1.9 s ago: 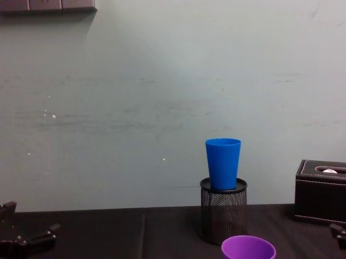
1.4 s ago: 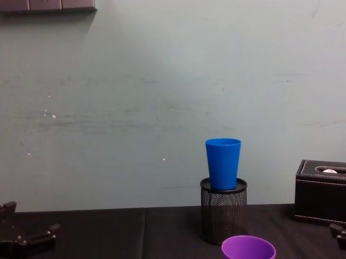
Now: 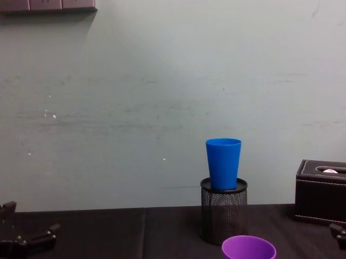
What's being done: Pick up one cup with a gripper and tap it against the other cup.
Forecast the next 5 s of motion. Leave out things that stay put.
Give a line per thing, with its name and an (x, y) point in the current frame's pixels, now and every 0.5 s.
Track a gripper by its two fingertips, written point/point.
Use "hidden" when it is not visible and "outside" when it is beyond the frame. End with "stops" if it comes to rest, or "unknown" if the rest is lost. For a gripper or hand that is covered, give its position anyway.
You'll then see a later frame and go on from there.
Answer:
robot's right gripper: (333, 230)/outside (333, 230)/outside (326, 231)/outside outside/(327, 240) outside/(304, 258) outside/(284, 258) outside/(261, 257) outside/(268, 251) outside/(267, 250) outside/(253, 243) outside/(249, 244)

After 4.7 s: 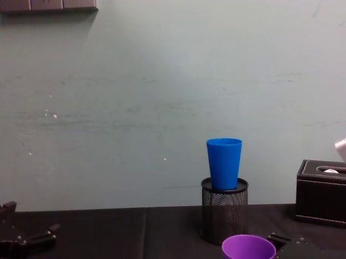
purple plastic cup: (248, 258) (248, 258) (247, 258) (246, 258) (246, 258) (246, 258) (246, 258) (248, 241) (253, 210) (253, 202) (252, 199)
robot's right gripper: outside/(249, 242) outside/(249, 245) outside/(247, 246) outside/(245, 247) outside/(245, 247) outside/(245, 247) outside/(245, 248) (230, 247)/(250, 227) (231, 198)/(252, 182) (228, 184)/(249, 169) (228, 184)/(249, 170)

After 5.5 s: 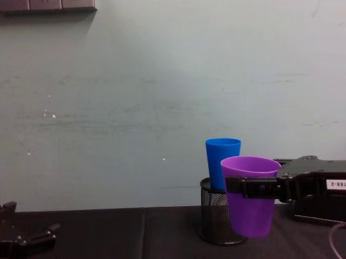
purple plastic cup: (251, 196) (251, 196) (251, 196) (251, 196) (240, 188) (233, 179) (227, 171) (228, 171) (229, 169) (230, 168) (229, 166)
robot's right gripper: (228, 184)/(249, 170) (228, 185)/(249, 170) (228, 185)/(249, 170) (228, 185)/(249, 170) (218, 175)/(239, 164) (209, 163)/(230, 154) (207, 156)/(228, 149) (209, 160)/(231, 153) (211, 157)/(232, 150) (213, 157)/(234, 150) (211, 154)/(233, 148)

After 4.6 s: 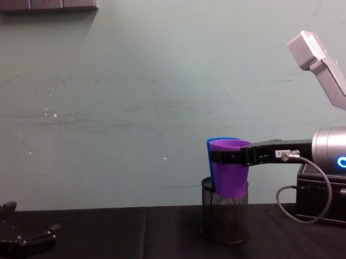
purple plastic cup: (230, 168) (229, 165) (228, 165) (228, 165) (228, 165) (228, 165) (228, 166) (227, 172) (226, 177) (226, 174) (226, 171)
robot's right gripper: (212, 156)/(234, 150) (211, 153)/(233, 147) (211, 152)/(232, 147) (211, 152)/(232, 147) (211, 152)/(232, 147) (211, 152)/(232, 147) (211, 152)/(232, 147) (209, 162)/(230, 156) (206, 164)/(228, 156) (208, 164)/(230, 157) (207, 157)/(229, 150)

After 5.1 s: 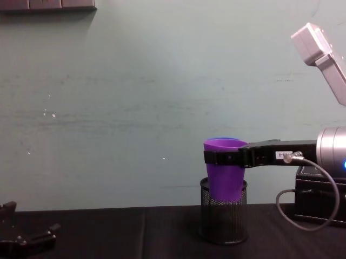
purple plastic cup: (225, 170) (229, 179) (234, 190) (233, 198) stops
robot's right gripper: (206, 157)/(228, 151) (210, 167)/(231, 159) (213, 178)/(234, 168) (211, 187)/(232, 176) stops

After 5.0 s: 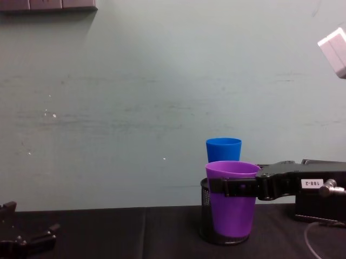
purple plastic cup: (233, 199) (233, 199) (233, 199) (233, 199) (237, 204) (242, 210) (259, 258) (255, 258) (250, 258) stops
robot's right gripper: (211, 185)/(232, 174) (211, 185)/(232, 174) (211, 185)/(232, 174) (211, 185)/(232, 174) (211, 185)/(232, 174) (220, 198)/(239, 184) (240, 252)/(255, 230) outside/(250, 252) outside outside outside

